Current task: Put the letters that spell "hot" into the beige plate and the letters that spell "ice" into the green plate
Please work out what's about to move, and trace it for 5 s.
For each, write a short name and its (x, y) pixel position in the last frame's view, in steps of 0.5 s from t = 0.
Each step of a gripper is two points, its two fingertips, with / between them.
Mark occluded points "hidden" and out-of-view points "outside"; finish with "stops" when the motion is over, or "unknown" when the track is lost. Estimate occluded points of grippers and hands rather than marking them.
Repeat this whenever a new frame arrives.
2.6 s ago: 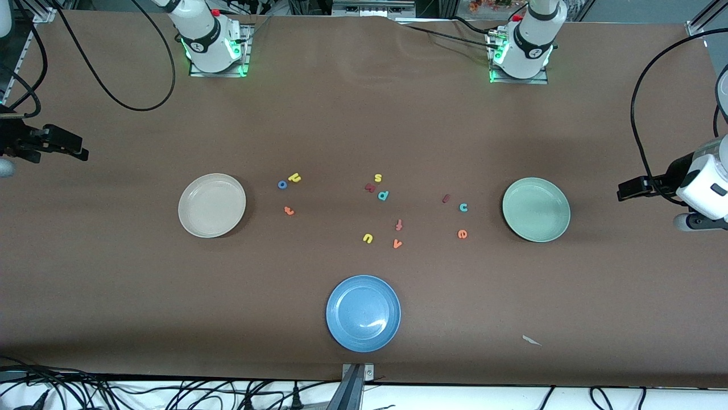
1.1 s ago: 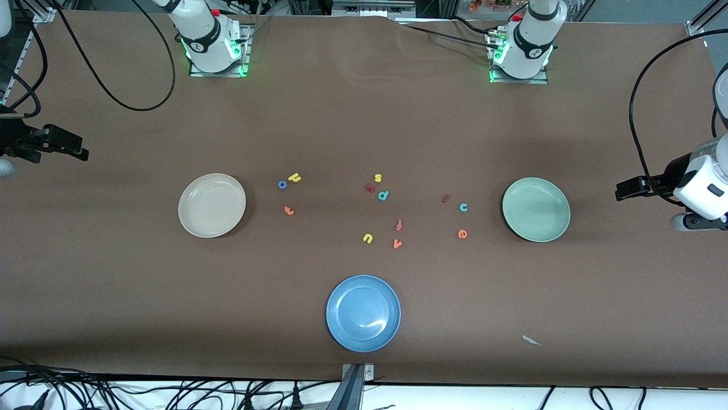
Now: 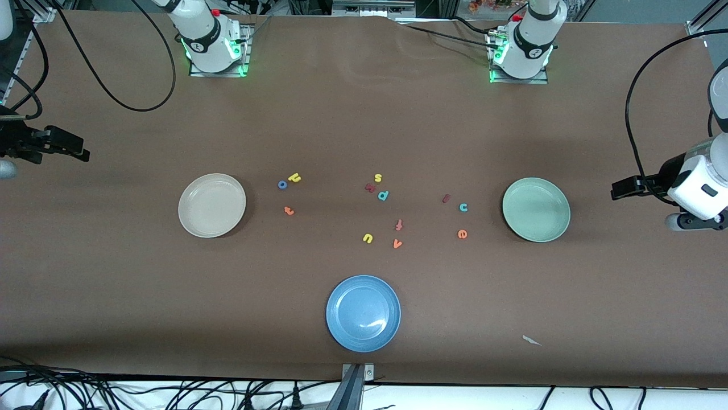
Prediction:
teal letter c: (463, 207) (463, 207) (463, 207) (463, 207) (463, 207) hidden hidden hidden hidden (540, 205) hidden
robot's left gripper: (614, 195)/(656, 192) (559, 197)/(596, 190) (491, 213)/(520, 203) (460, 218)/(483, 204) (456, 218)/(478, 204) (451, 214)/(469, 203) (453, 214)/(468, 204) (456, 212)/(463, 208) (465, 211)/(471, 207) (526, 209)/(533, 206) (532, 199)/(540, 197)
robot's right gripper: (43, 160)/(86, 157) (43, 160)/(87, 157) (51, 161)/(94, 157) (49, 161)/(93, 157) (64, 161)/(104, 156) (70, 158)/(110, 152) (77, 157)/(118, 152) (100, 157)/(142, 153) (105, 158)/(147, 155) (136, 163)/(177, 161) (180, 169)/(219, 167)

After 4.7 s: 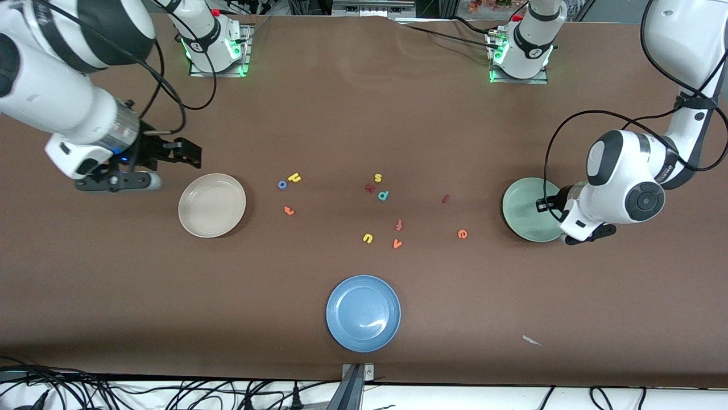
teal letter c: (540, 205) hidden hidden hidden hidden (528, 197) stops
robot's left gripper: (540, 203)/(548, 200) (525, 199)/(533, 197) (525, 210)/(550, 203) (478, 212)/(505, 199) (446, 205)/(469, 196) (440, 206)/(464, 201) (437, 202)/(457, 200) (437, 201)/(457, 199) (442, 202)/(452, 200) (446, 201)/(450, 201) (450, 204)/(453, 204)
robot's right gripper: (156, 166)/(197, 164) (195, 172)/(232, 170) (226, 173)/(260, 172) (237, 172)/(269, 172) (246, 171)/(276, 171) (254, 176)/(284, 176) (263, 177)/(292, 177) (263, 182)/(291, 182) (261, 185)/(289, 185) (267, 187)/(288, 187) (273, 189)/(283, 188)

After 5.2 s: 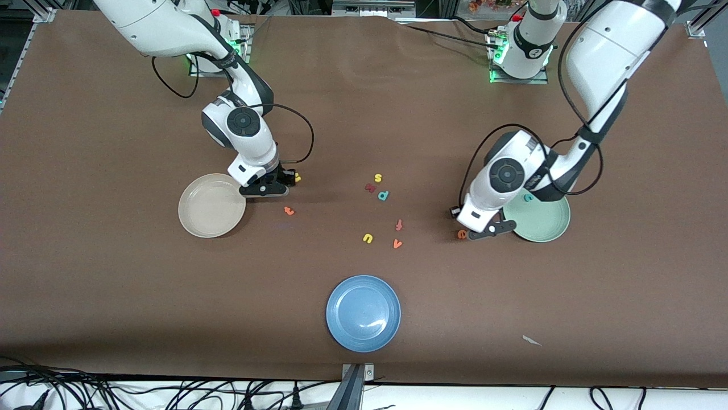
robot's left gripper: (464, 214)/(467, 213) (495, 221)/(498, 220) (539, 212)/(543, 211) (524, 208)/(528, 207) (518, 222)/(541, 214) (483, 241)/(508, 225) (458, 245)/(482, 229) (449, 242)/(472, 230) (454, 242)/(468, 235) (457, 241)/(465, 237) (483, 235)/(491, 231)
robot's right gripper: (273, 189)/(283, 188) (249, 196)/(261, 195) (216, 202)/(228, 201) (208, 202)/(232, 199) (235, 196)/(265, 194) (274, 201)/(302, 199) (276, 205)/(301, 202) (278, 208)/(299, 205) (278, 210)/(294, 208) stops

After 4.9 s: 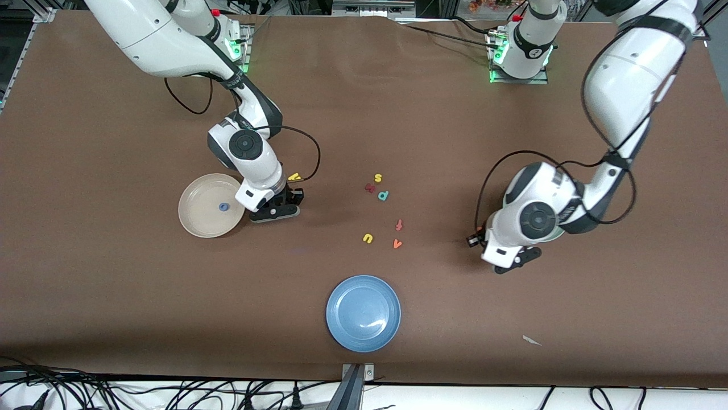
robot's left gripper: (477, 237)/(485, 233) (534, 219)/(543, 216) (557, 214)/(566, 212) (548, 220)/(570, 213) (577, 221)/(610, 209) (609, 202)/(647, 192) (625, 190)/(670, 181) (634, 183)/(678, 173) (639, 193)/(683, 183) (639, 179)/(686, 177) (640, 178)/(687, 182)
robot's right gripper: (283, 211)/(292, 210) (285, 211)/(290, 210) (268, 215)/(274, 214) (219, 208)/(225, 206) (201, 200)/(215, 197) (196, 199)/(226, 193) (236, 187)/(265, 184) (272, 175)/(300, 174) (284, 173)/(312, 170) (286, 176)/(313, 171) (285, 179)/(310, 174)

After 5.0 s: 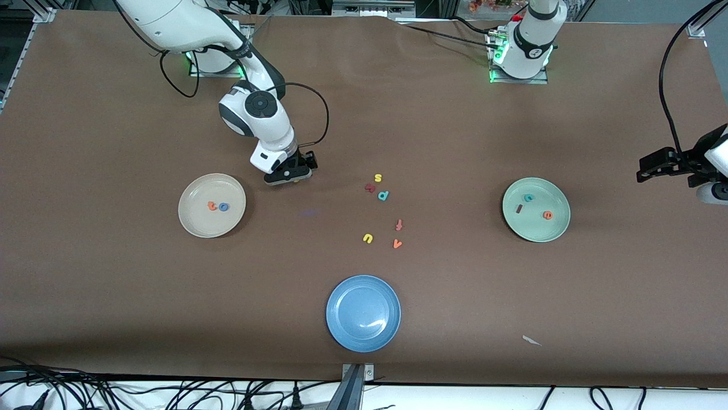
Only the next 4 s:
yellow letter h: hidden hidden (293, 180) (272, 191) (250, 196) hidden hidden hidden (225, 190)
robot's left gripper: (640, 177)/(688, 182) (636, 178)/(684, 184) (647, 178)/(697, 185) (646, 173)/(696, 179) (642, 162)/(693, 167) (636, 172)/(682, 176) (640, 171)/(687, 176) (644, 172)/(692, 175) (647, 172)/(695, 175)
robot's right gripper: (285, 179)/(310, 174) (289, 180)/(308, 176) (292, 181)/(305, 178) (263, 195)/(276, 192) (225, 202)/(239, 198) (205, 201)/(229, 194) (200, 190)/(232, 186) (174, 168)/(212, 169) (92, 156)/(135, 154)

